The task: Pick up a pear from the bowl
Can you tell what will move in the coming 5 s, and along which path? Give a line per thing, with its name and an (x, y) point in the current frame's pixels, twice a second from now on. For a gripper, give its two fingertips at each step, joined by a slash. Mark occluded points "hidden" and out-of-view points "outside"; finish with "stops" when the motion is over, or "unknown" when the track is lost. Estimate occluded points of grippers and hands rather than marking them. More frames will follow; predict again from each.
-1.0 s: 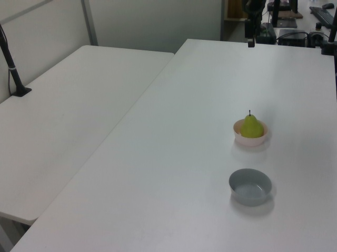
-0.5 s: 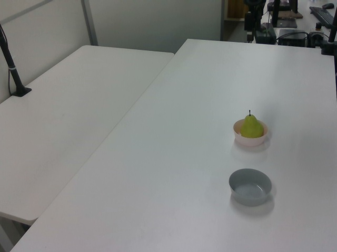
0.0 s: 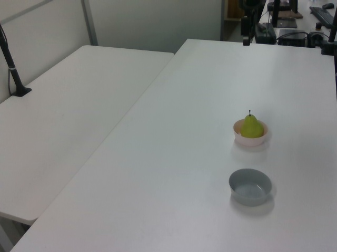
green pear: (252, 128) (252, 128) (252, 128) (252, 128) (252, 128) (252, 129) (249, 122) (253, 87) (247, 63) (240, 78) (231, 103)
gripper: (252, 36)/(247, 46) (246, 54)/(247, 66) (254, 90)/(260, 102) (255, 110)/(261, 123) (250, 120)/(256, 132) (250, 125)/(255, 136) (247, 119)/(252, 129) (251, 83)/(256, 91) (248, 60)/(249, 68) (240, 76)/(240, 84) (231, 99)/(231, 109)

